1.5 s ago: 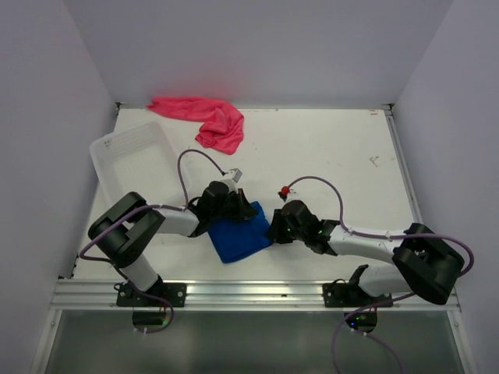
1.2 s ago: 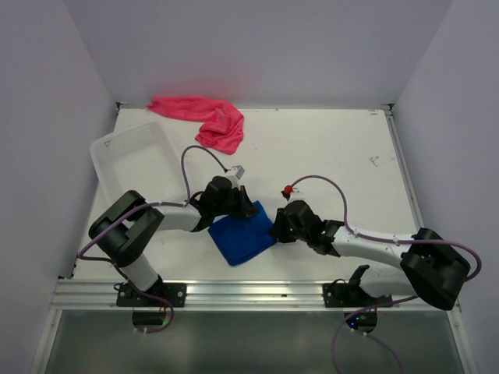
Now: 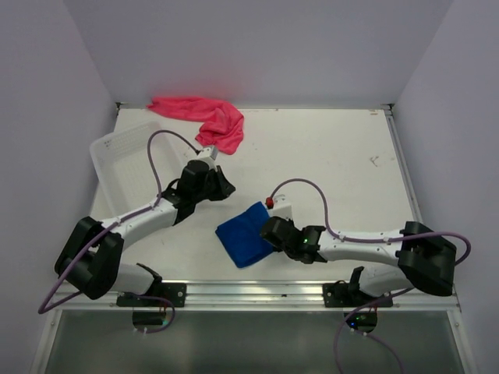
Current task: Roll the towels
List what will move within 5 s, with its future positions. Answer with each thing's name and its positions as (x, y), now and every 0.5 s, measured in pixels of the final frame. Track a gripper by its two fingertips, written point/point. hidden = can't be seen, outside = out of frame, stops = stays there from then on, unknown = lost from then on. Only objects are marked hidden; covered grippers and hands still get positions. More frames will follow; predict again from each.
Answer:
blue towel: (249, 235) (247, 235) (244, 235) (242, 236) (241, 238) (239, 239) (239, 240) (239, 240) (251, 236) (249, 236) (247, 238)
robot's left gripper: (233, 188)/(234, 188) (244, 196)/(245, 195) (256, 209)/(257, 209) (255, 222)/(256, 222) (252, 223)/(252, 223) (249, 224)/(250, 224) (249, 225)/(249, 225) (249, 225)/(249, 225) (255, 206)/(255, 206) (259, 208)/(260, 208) (255, 227)/(256, 227)
robot's right gripper: (274, 237)/(276, 236) (268, 238)/(271, 237) (263, 240)/(265, 239) (263, 240)/(265, 239) (257, 242)/(269, 238) (255, 242)/(273, 236) (256, 243)/(270, 241) (261, 243)/(264, 242) (272, 240)/(276, 238) (265, 242)/(268, 240) (260, 244)/(263, 242)

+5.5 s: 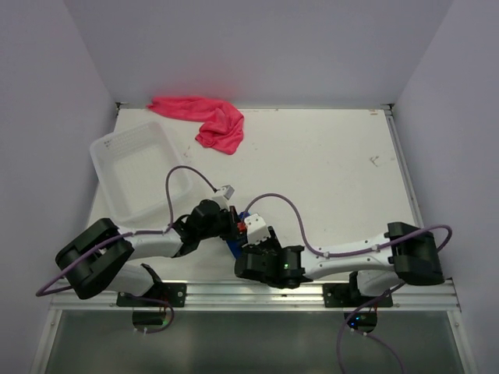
robot's left gripper: (251, 231)/(251, 231) (249, 233)/(249, 233) (247, 234)/(248, 234) (248, 223)/(248, 223) (245, 211)/(247, 211) (246, 215)/(248, 215) (246, 226)/(248, 226) (242, 229)/(243, 229) (239, 230)/(241, 230) (237, 232)/(239, 232) (235, 233)/(237, 233)
robot's right gripper: (251, 250)/(266, 242) (255, 246)/(273, 240) (252, 250)/(262, 247) (256, 246)/(263, 244) (255, 247)/(261, 244) (254, 246)/(260, 243) (252, 246)/(260, 243) (246, 249)/(266, 241) (246, 247)/(265, 241) (243, 255)/(261, 249) (239, 255)/(257, 248)

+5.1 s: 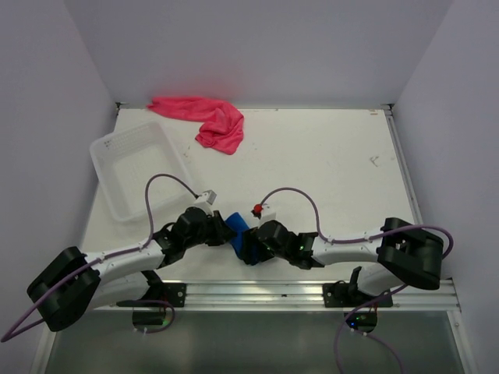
blue towel: (243, 238) (242, 239) (234, 237) (227, 233) (224, 232) (224, 231) (224, 230) (217, 214) (194, 176) (168, 145) (149, 156)
robot's left gripper: (234, 234)/(236, 234) (230, 235)/(234, 235) (214, 231)/(235, 227) (210, 237)/(233, 228) (212, 240)/(234, 229) (218, 240)/(231, 233) (225, 236)/(230, 234) (221, 233)/(226, 230) (215, 201)/(221, 199) (157, 140)/(163, 137) (142, 159)/(147, 157)
robot's right gripper: (239, 254)/(256, 248) (241, 253)/(250, 249) (235, 253)/(244, 248) (229, 250)/(238, 246) (225, 249)/(234, 245) (224, 248)/(233, 244) (223, 247)/(240, 240) (235, 243)/(256, 236) (253, 243)/(275, 237) (261, 237)/(283, 233) (268, 226)/(289, 224)

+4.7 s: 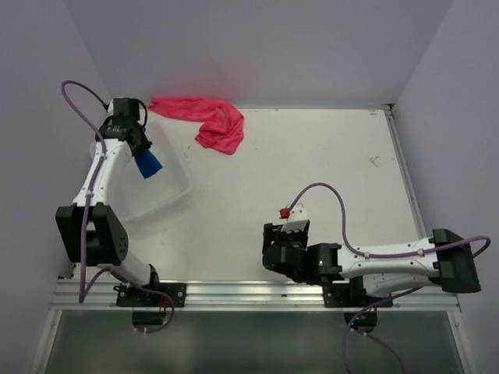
blue towel: (144, 153) (152, 159) stops
red towel: (207, 120) (207, 120) (207, 120) (207, 120) (207, 120) (207, 120) (207, 120) (207, 120) (208, 122) (231, 143) (266, 168)
robot's left gripper: (137, 151)/(143, 148) (147, 158)/(152, 156) (151, 160)/(156, 158) (146, 163)/(160, 157) (137, 155)/(160, 144) (138, 142)/(162, 132) (162, 141)/(188, 136) (172, 147)/(199, 145) (173, 148)/(199, 146) (175, 147)/(201, 146) (191, 149)/(216, 151)
robot's right gripper: (264, 232)/(286, 229) (266, 223)/(288, 221) (261, 222)/(282, 219) (259, 222)/(280, 219) (258, 221)/(278, 218) (251, 190)/(268, 190) (222, 155)/(231, 154) (220, 150)/(232, 146) (231, 150)/(233, 150) (257, 156)/(257, 156) (315, 157)/(315, 157)

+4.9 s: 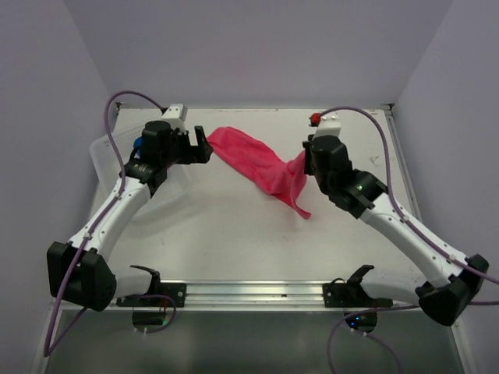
red towel: (264, 166) (283, 181) (291, 187) (290, 187) (290, 187) (290, 187) (290, 187) (290, 187) (289, 187) (285, 186) (284, 186)
robot's left gripper: (187, 148)/(212, 149) (210, 162)/(232, 165) (234, 146)/(256, 148) (221, 162)/(243, 160) (212, 164)/(229, 157) (223, 161)/(234, 155) (225, 164)/(234, 159) (227, 165)/(233, 162) (229, 163)/(229, 163) (216, 151)/(216, 151) (209, 169)/(209, 169)
robot's right gripper: (310, 152)/(310, 152) (324, 182)/(324, 182) (332, 199)/(332, 199) (333, 202)/(333, 202) (329, 201)/(329, 201) (327, 202)/(327, 202) (327, 203)/(327, 203) (327, 202)/(327, 202) (328, 202)/(328, 202) (342, 186)/(342, 186) (352, 162)/(352, 162)

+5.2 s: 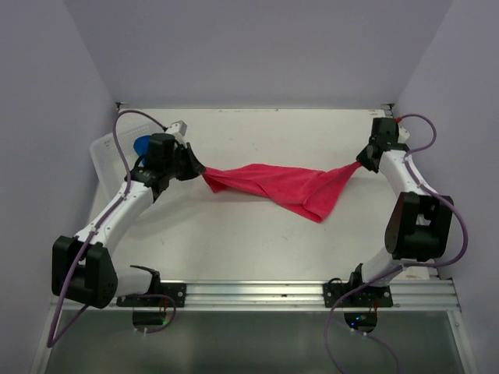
red towel: (285, 186) (288, 189) (288, 189) (288, 189) (288, 189) (287, 188) (286, 186) (284, 173) (292, 147) (291, 160) (287, 183)
robot's left gripper: (204, 169)/(204, 169) (203, 181)/(203, 181) (203, 181)/(203, 181) (204, 182)/(204, 182) (205, 182)/(205, 182) (205, 182)/(205, 182) (205, 180)/(205, 180) (199, 148)/(199, 148) (206, 106)/(206, 106) (205, 109)/(205, 109) (205, 164)/(205, 164)
robot's right gripper: (364, 164)/(364, 164) (359, 163)/(371, 172) (319, 178)/(329, 183) (302, 198)/(312, 201) (304, 197)/(312, 200) (310, 195)/(310, 195) (367, 175)/(367, 175) (386, 177)/(386, 177) (393, 140)/(393, 140) (390, 132)/(390, 132) (381, 187)/(381, 187)

